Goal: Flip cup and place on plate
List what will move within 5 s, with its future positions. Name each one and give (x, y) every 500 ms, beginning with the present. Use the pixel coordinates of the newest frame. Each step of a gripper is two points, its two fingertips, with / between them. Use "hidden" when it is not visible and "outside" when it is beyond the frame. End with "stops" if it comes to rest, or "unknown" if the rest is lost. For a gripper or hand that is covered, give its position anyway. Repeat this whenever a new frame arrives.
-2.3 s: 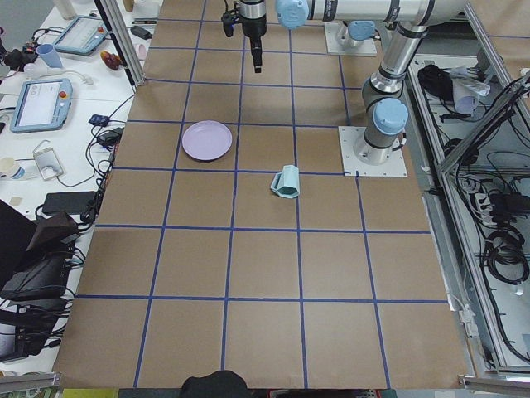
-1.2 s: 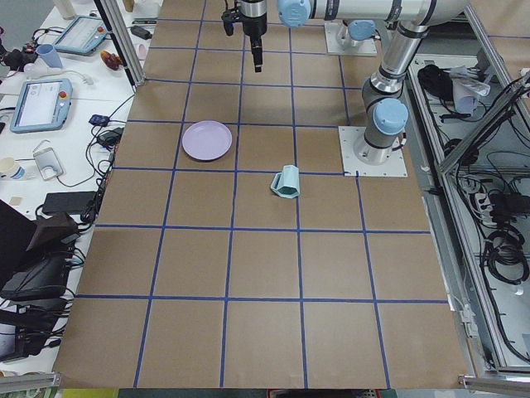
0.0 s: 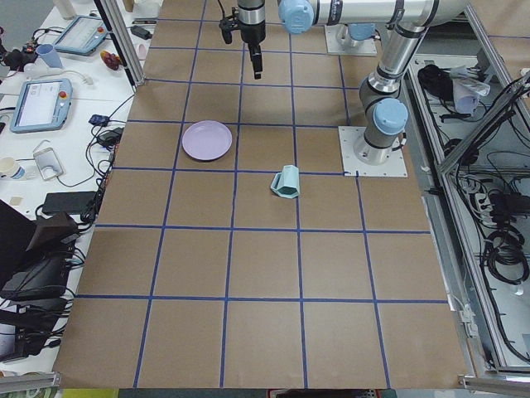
robot's left gripper: (257, 81)/(253, 64) (255, 97)/(249, 80) (255, 119)/(249, 98) (262, 151)/(258, 126) (271, 173)/(270, 147) (277, 188)/(277, 162) (281, 193)/(281, 168) (285, 193)/(285, 169) (291, 192)/(289, 169) (293, 188)/(292, 166) (294, 182)/(292, 169)

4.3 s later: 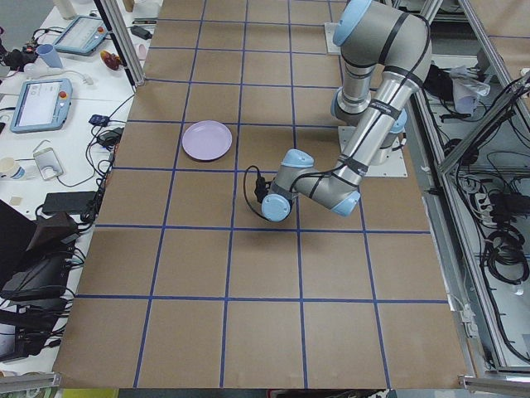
mint green faceted cup: hidden hidden hidden hidden (270, 174) (244, 154) (220, 137) (204, 128) (202, 131) (200, 133) (200, 136)
robot's left gripper: (292, 190)/(291, 168) (293, 187)/(292, 166) (293, 180)/(292, 173) (285, 178)/(284, 176) (271, 165)/(270, 164) (247, 143)/(246, 142) (222, 128)/(222, 127) (210, 119)/(210, 118) (209, 121)/(209, 120) (208, 125)/(209, 124) (208, 128)/(208, 127)

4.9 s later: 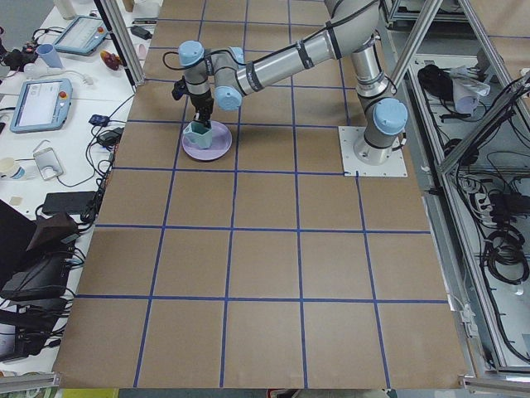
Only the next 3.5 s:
robot's left gripper: (208, 128)/(208, 127) (207, 131)/(211, 123) (205, 125)/(213, 110) (210, 113)/(215, 97) (222, 94)/(225, 77) (233, 85)/(233, 68) (238, 76)/(238, 59) (242, 73)/(242, 57)

